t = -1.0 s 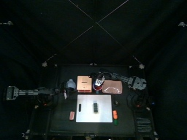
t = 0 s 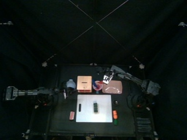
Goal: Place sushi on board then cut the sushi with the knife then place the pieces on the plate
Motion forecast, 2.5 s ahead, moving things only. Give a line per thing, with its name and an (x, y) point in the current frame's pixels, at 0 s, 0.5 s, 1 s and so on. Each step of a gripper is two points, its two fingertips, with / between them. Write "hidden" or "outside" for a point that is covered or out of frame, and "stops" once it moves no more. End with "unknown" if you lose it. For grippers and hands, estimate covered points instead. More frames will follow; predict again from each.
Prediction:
red plastic knife: (100, 83) (101, 87) (101, 91) (100, 94) (98, 97) (96, 101)
left gripper: (77, 91)/(77, 90) (78, 93)/(78, 91) (79, 94)/(78, 93) (81, 96)/(81, 94) (85, 100)/(85, 96) (89, 103)/(89, 97)
right gripper: (102, 83)/(101, 81) (103, 87)/(102, 86) (104, 92)/(104, 90) (103, 95)/(103, 94) (101, 98)/(101, 97) (99, 101)/(99, 100)

